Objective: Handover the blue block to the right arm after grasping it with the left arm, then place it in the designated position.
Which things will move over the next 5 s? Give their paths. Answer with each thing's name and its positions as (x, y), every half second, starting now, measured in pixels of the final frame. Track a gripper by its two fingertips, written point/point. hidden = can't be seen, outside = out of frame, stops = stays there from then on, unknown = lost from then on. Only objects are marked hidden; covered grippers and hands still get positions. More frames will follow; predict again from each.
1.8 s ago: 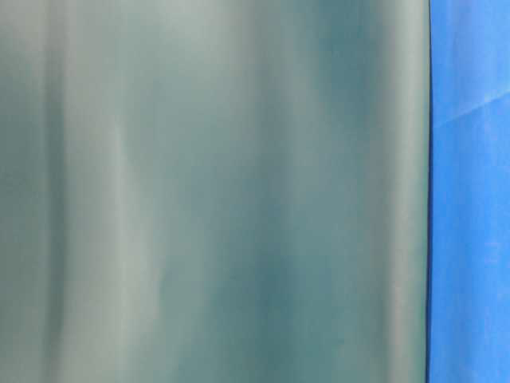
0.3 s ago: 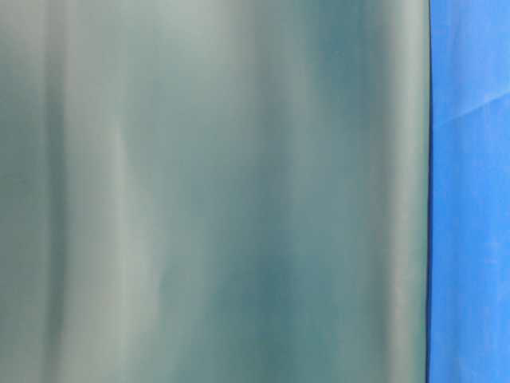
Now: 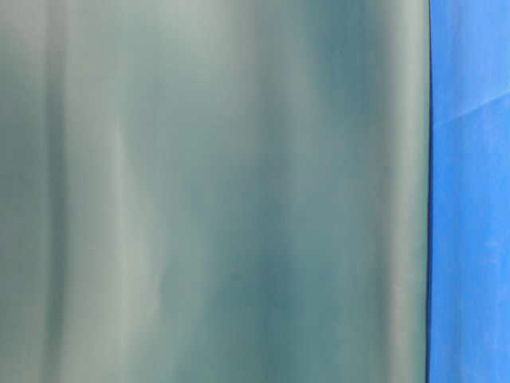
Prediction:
robot's left gripper: outside (189, 265)/(168, 281) (217, 159)/(205, 147) (274, 160)/(275, 148) (354, 182)/(376, 176) (352, 179)/(373, 171) (351, 177)/(372, 169) (352, 175)/(373, 166) (403, 181)/(438, 173) (478, 179)/outside outside

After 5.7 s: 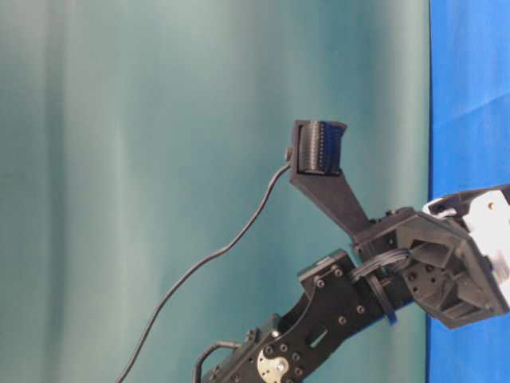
blue block: hidden hidden (413, 209) (280, 229) (280, 230) (280, 230) (280, 231) (279, 230) (259, 229) (189, 231) (187, 231)
robot's left gripper: outside outside (402, 199)/(420, 197) (275, 218)/(274, 220) (273, 220)/(273, 222) (273, 220)/(272, 222) (273, 220)/(272, 221) (273, 220)/(272, 222) (259, 219)/(256, 221) (180, 227)/(165, 231) (178, 227)/(162, 231)

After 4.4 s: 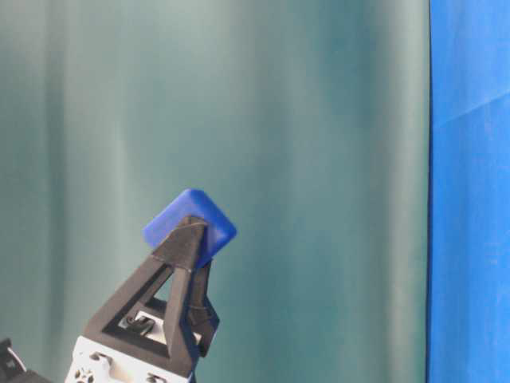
blue block: (190, 231) (187, 231) (185, 231) (182, 231) (182, 231) (182, 231) (182, 231) (182, 231) (181, 231) (177, 232) (173, 232)
robot's left gripper: (185, 225)/(171, 229) (177, 227)/(161, 231) (176, 227)/(160, 231) (176, 227)/(159, 231) (176, 226)/(159, 231) (176, 227)/(159, 231) (175, 226)/(159, 231) (175, 227)/(159, 231) (176, 227)/(159, 231) (174, 228)/(158, 232) (172, 229)/(155, 233)
robot's right gripper: outside outside outside outside outside outside outside outside/(77, 1) (180, 102)/(70, 121) (181, 219)/(69, 235) (173, 241)/(65, 254)

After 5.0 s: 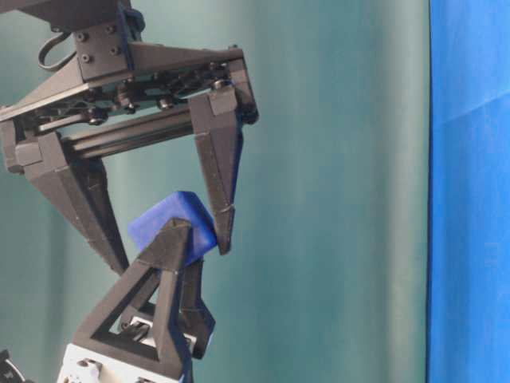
blue block: (173, 232) (170, 232) (167, 234) (166, 222) (170, 156) (166, 116) (162, 77) (159, 68) (149, 63) stops
robot's left gripper: (172, 229)/(155, 233) (170, 229)/(152, 233) (175, 228)/(146, 235) (178, 228)/(147, 235) (179, 245)/(148, 256) (177, 278)/(145, 297) stops
robot's right gripper: (174, 240)/(65, 254) (160, 242)/(104, 252) (157, 243)/(103, 253) (160, 241)/(106, 251) (166, 163)/(113, 176) (158, 89)/(105, 104) (149, 85)/(112, 103) (108, 79)/(119, 93) (95, 74)/(114, 88) stops

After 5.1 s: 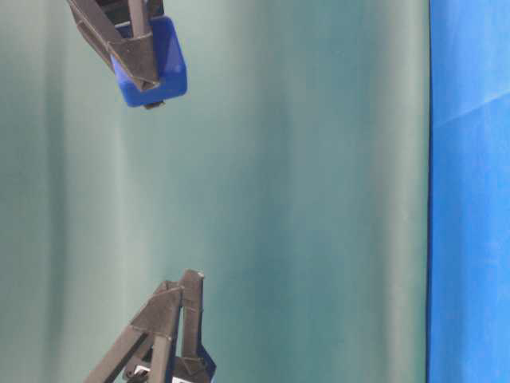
blue block: (149, 62) (173, 52) (231, 19) (245, 11) (245, 11) (258, 18) (319, 53) (406, 98) hidden hidden hidden
robot's right gripper: (96, 75)/(114, 89) (122, 70)/(139, 83) (205, 39)/(218, 51) (218, 32)/(229, 44) (218, 32)/(228, 44) (217, 33)/(228, 45) (275, 91)/(280, 97) (415, 179)/(406, 177) (484, 240)/(469, 231) (503, 257)/(487, 245) outside/(496, 241)

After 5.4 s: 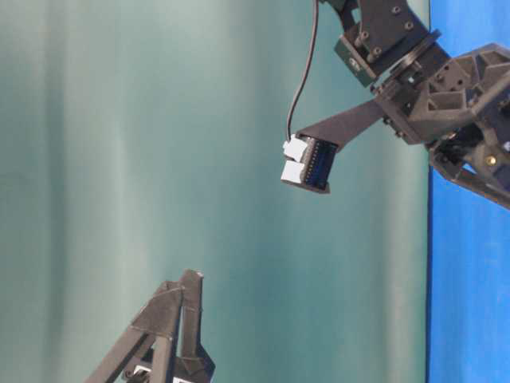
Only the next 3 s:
robot's right gripper: outside/(496, 240) (414, 234)/(408, 215) (256, 146)/(274, 143) (176, 72)/(207, 82) (160, 76)/(192, 87) (100, 71)/(135, 92) (103, 73)/(138, 95)

